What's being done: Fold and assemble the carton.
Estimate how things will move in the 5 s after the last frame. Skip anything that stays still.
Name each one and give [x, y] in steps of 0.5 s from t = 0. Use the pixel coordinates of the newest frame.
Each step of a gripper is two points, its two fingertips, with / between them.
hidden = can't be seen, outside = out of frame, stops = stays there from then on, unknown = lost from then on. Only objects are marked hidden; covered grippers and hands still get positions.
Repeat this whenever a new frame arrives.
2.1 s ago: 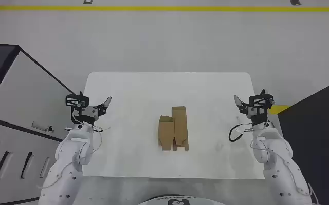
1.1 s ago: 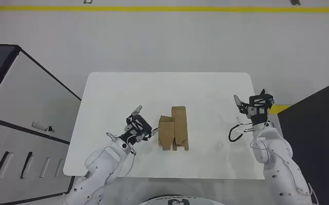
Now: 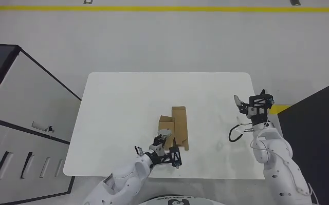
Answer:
brown cardboard carton: [174, 130] [174, 130] [174, 129] [174, 127] [174, 124] [173, 121] [172, 119] [172, 119] [172, 119] [172, 116] [176, 114]
left gripper: [167, 131]/[170, 145] [167, 133]/[169, 146] [167, 135]/[168, 146] [167, 137]/[168, 144] [167, 136]/[167, 140] [165, 133]/[165, 135] [163, 130]/[163, 132] [161, 129]/[162, 133] [159, 127]/[161, 133] [159, 127]/[160, 129] [161, 122]/[162, 125]

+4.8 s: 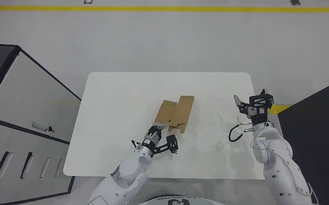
brown cardboard carton: [175, 114] [178, 113] [182, 116] [186, 123] [188, 126] [189, 126] [190, 126] [192, 126] [196, 128] [198, 129] [198, 129]
left gripper: [161, 124]/[161, 126] [161, 121]/[162, 123] [162, 122]/[163, 124] [165, 125]/[166, 127] [166, 126]/[167, 128] [166, 125]/[167, 127] [167, 125]/[168, 127] [168, 125]/[169, 127] [171, 126]/[171, 128] stops
right gripper: [235, 95]/[264, 89] [231, 98]/[258, 89] [226, 107]/[247, 94] [222, 119]/[233, 103] [219, 124]/[225, 107] [217, 123]/[221, 108] [216, 121]/[217, 108] [215, 118]/[211, 109] [211, 117]/[207, 111] [207, 117]/[203, 112] [202, 117]/[200, 113]

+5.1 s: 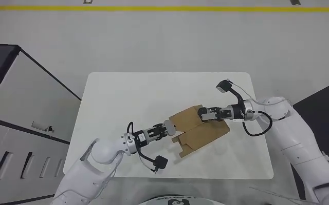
brown cardboard carton: [198, 129] [199, 129] [198, 129] [197, 130] [196, 130] [197, 129] [196, 122] [198, 112] [200, 102] [199, 103] [196, 105]
left gripper: [173, 127]/[173, 129] [172, 127]/[173, 129] [171, 127]/[172, 129] [171, 128]/[171, 130] [171, 128]/[172, 130] [171, 128]/[172, 131] [170, 125]/[172, 130] [168, 122]/[170, 127] [167, 119]/[168, 125] [169, 120]/[170, 124] [172, 120]/[173, 124]
right gripper: [202, 117]/[199, 113] [198, 116]/[198, 114] [195, 117]/[197, 115] [193, 117]/[196, 117] [191, 118]/[194, 118] [190, 119]/[193, 119] [192, 114]/[194, 116] [198, 104]/[199, 106] [203, 94]/[204, 96] [203, 94]/[204, 97] [201, 98]/[202, 100]

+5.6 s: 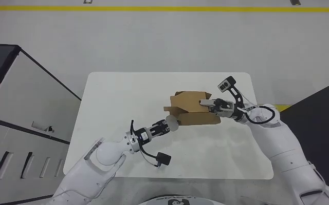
brown cardboard carton: [194, 109] [195, 107] [199, 104] [199, 101] [199, 102] [197, 105] [196, 108] [194, 109] stops
left gripper: [175, 121]/[176, 124] [171, 118]/[172, 120] [162, 111]/[163, 113] [156, 108]/[157, 110] [155, 110]/[156, 112] [159, 112]/[160, 113] [164, 113]/[164, 114] [170, 116]/[170, 118] [177, 123]/[177, 124] [181, 125]/[181, 127] [180, 124]/[180, 125]
right gripper: [199, 102]/[200, 105] [201, 100]/[202, 103] [204, 97]/[204, 100] [203, 97]/[204, 99] [203, 98]/[203, 100] [201, 101]/[202, 103] [199, 103]/[200, 106] [197, 105]/[198, 108] [195, 105]/[196, 108] stops

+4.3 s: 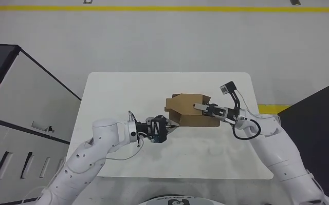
brown cardboard carton: [192, 110] [191, 111] [194, 112] [196, 115] [197, 114] [197, 115] [197, 116] [194, 123] [192, 125] [191, 127] [191, 130]
left gripper: [179, 125]/[179, 126] [184, 127]/[183, 128] [177, 120]/[176, 122] [174, 118]/[174, 119] stops
right gripper: [194, 106]/[195, 108] [193, 107]/[194, 110] [197, 108]/[199, 110] [201, 110]/[202, 113] [203, 110]/[204, 112] [203, 111]/[204, 113] [204, 111]/[205, 113] [198, 118]/[200, 120] [198, 123]/[200, 124] [198, 126]/[200, 127] [197, 130]/[199, 131]

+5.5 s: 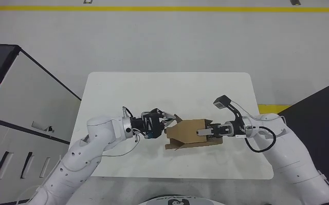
brown cardboard carton: [191, 133] [191, 133] [194, 128] [197, 120] [198, 117] [199, 114] [197, 114] [194, 115] [193, 116] stops
left gripper: [176, 117]/[176, 118] [176, 117]/[175, 118] [171, 113]/[170, 115] [161, 102]/[164, 116] [155, 96]/[162, 125] [156, 101]/[161, 120] [160, 106]/[163, 117] [164, 111]/[165, 115] [168, 114]/[168, 115] [172, 116]/[171, 117] [175, 117]/[175, 119]
right gripper: [197, 133]/[198, 134] [197, 132]/[199, 133] [200, 128]/[201, 129] [204, 120]/[205, 121] [207, 117]/[208, 119] [209, 115]/[209, 117] [207, 114]/[208, 117] [205, 115]/[206, 117] [203, 116]/[204, 118] [202, 117]/[203, 119] [200, 118]/[201, 120]

